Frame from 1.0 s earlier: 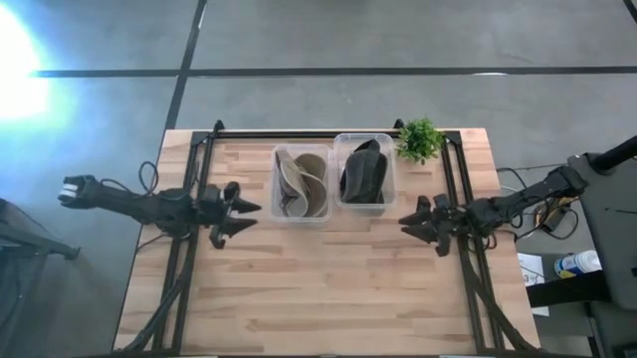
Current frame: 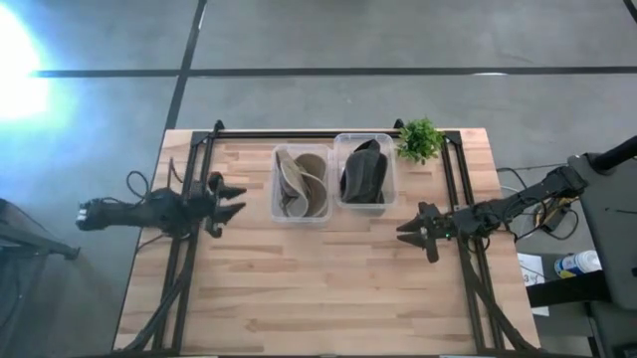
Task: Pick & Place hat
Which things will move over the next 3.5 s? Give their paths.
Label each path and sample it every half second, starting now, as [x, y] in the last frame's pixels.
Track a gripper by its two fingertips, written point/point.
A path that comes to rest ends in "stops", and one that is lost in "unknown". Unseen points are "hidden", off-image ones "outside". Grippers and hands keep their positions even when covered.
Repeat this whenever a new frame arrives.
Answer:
robot's right gripper: [397, 237]/[396, 231] [397, 237]/[396, 231] [397, 237]/[396, 231] [397, 229]/[396, 222] [408, 229]/[405, 220] stops

